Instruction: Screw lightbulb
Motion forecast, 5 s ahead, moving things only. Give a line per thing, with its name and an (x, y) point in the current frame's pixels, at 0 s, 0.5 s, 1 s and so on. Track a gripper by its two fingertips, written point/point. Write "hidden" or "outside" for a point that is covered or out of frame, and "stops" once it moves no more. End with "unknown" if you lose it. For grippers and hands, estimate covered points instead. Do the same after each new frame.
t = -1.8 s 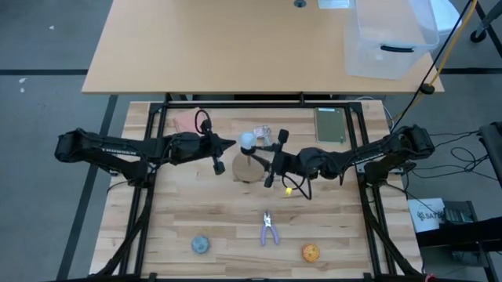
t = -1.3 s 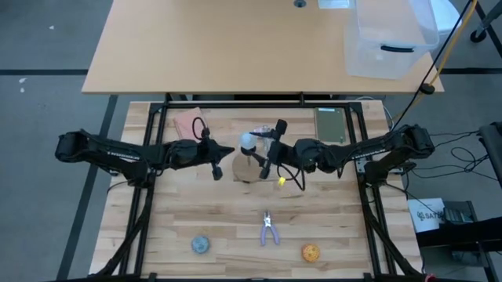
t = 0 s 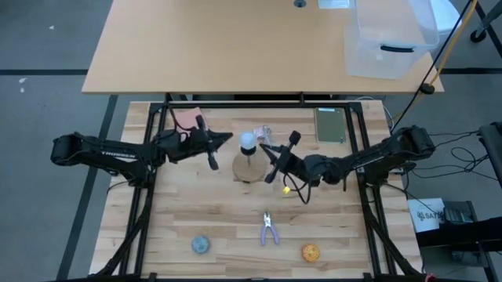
robot's left gripper: (232, 133)/(232, 133) (235, 134)/(235, 134) (237, 138)/(237, 138) (240, 144)/(240, 144) (236, 135)/(236, 135) (244, 130)/(244, 130) (245, 134)/(245, 134) (246, 144)/(246, 144) (241, 145)/(241, 145) (241, 135)/(241, 135) (243, 139)/(243, 139)
robot's right gripper: (260, 145)/(260, 145) (257, 143)/(257, 143) (257, 138)/(257, 138) (257, 135)/(257, 135) (256, 141)/(256, 141) (256, 140)/(256, 140) (256, 137)/(256, 137) (259, 132)/(259, 132) (262, 134)/(262, 134) (262, 144)/(262, 144) (260, 141)/(260, 141)

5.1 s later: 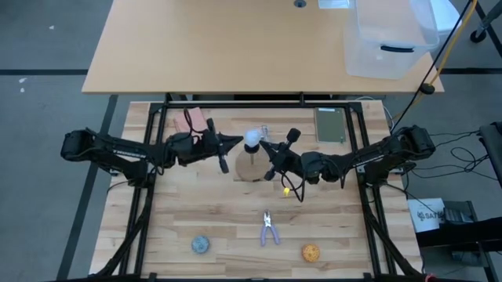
robot's left gripper: (243, 140)/(243, 140) (246, 153)/(246, 153) (241, 135)/(241, 135) (243, 134)/(243, 134) (244, 140)/(244, 140) (245, 153)/(245, 153) (239, 124)/(239, 124) (242, 132)/(242, 132) (244, 144)/(244, 144) (242, 139)/(242, 139) (237, 120)/(237, 120)

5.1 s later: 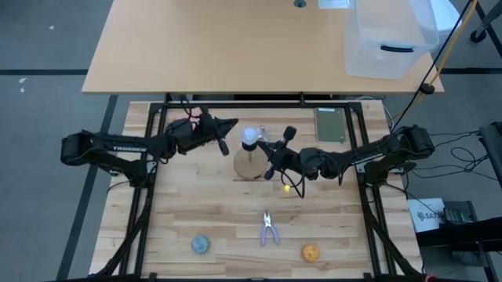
robot's left gripper: (238, 121)/(238, 121) (245, 133)/(245, 133) (247, 149)/(247, 149) (244, 151)/(244, 151) (241, 133)/(241, 133) (243, 139)/(243, 139) (245, 153)/(245, 153) (238, 128)/(238, 128) (243, 134)/(243, 134) (245, 145)/(245, 145) (240, 138)/(240, 138)
robot's right gripper: (257, 142)/(257, 142) (258, 136)/(258, 136) (260, 131)/(260, 131) (262, 132)/(262, 132) (256, 145)/(256, 145) (260, 137)/(260, 137) (261, 128)/(261, 128) (259, 146)/(259, 146) (257, 141)/(257, 141) stops

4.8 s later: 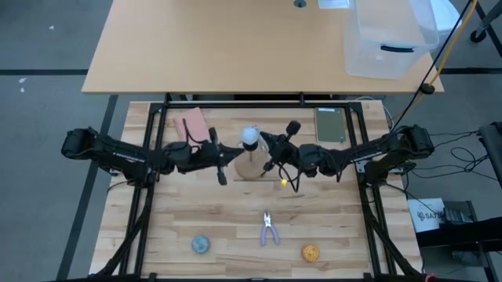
robot's left gripper: (245, 151)/(245, 151) (239, 128)/(239, 128) (243, 135)/(243, 135) (246, 151)/(246, 151) (240, 140)/(240, 140) (241, 136)/(241, 136) (248, 148)/(248, 148) (243, 141)/(243, 141) (240, 127)/(240, 127) (244, 134)/(244, 134) (244, 142)/(244, 142)
robot's right gripper: (261, 132)/(261, 132) (255, 146)/(255, 146) (257, 137)/(257, 137) (259, 132)/(259, 132) (258, 139)/(258, 139) (257, 140)/(257, 140) (259, 130)/(259, 130) (259, 133)/(259, 133) (254, 148)/(254, 148) (254, 140)/(254, 140) (258, 135)/(258, 135)

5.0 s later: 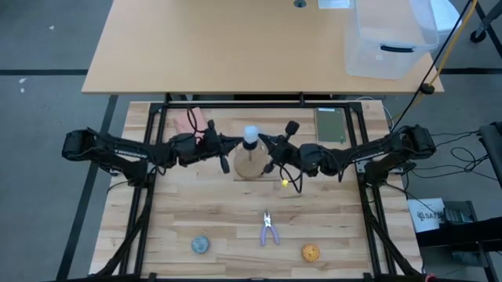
white light bulb: (251, 134) (250, 135) (249, 135) (249, 135) (251, 134) (252, 133) (254, 133) (272, 138) (282, 152) (283, 162) (283, 167)
robot's left gripper: (244, 142)/(244, 142) (244, 150)/(244, 150) (237, 136)/(237, 136) (237, 133)/(237, 133) (237, 134)/(237, 134) (237, 134)/(237, 134) (236, 134)/(236, 134) (235, 133)/(235, 133) (235, 134)/(235, 134) stops
robot's right gripper: (258, 135)/(258, 135) (259, 134)/(259, 134) (257, 145)/(259, 142) (247, 147)/(255, 133) (243, 142)/(249, 128) (241, 138)/(247, 125) (246, 140)/(251, 127) (270, 142)/(275, 130) (281, 159)/(286, 149) (281, 171)/(287, 162) (282, 177)/(287, 168)

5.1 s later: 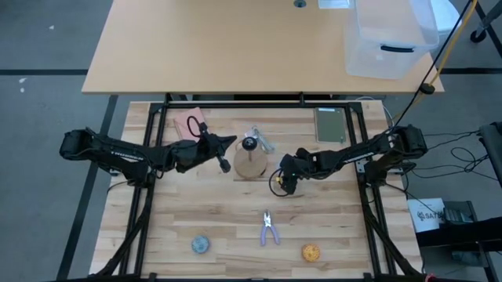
robot's left gripper: (236, 138)/(236, 138) (236, 140)/(236, 140) (216, 139)/(216, 139) (206, 147)/(206, 147) (203, 155)/(203, 155) (202, 157)/(202, 157) (199, 160)/(199, 160) stops
robot's right gripper: (282, 177)/(286, 168) (279, 178)/(285, 166) (276, 170)/(280, 158) (278, 156)/(279, 155) (300, 164)/(300, 164) (306, 162)/(306, 162) (311, 163)/(311, 163) stops

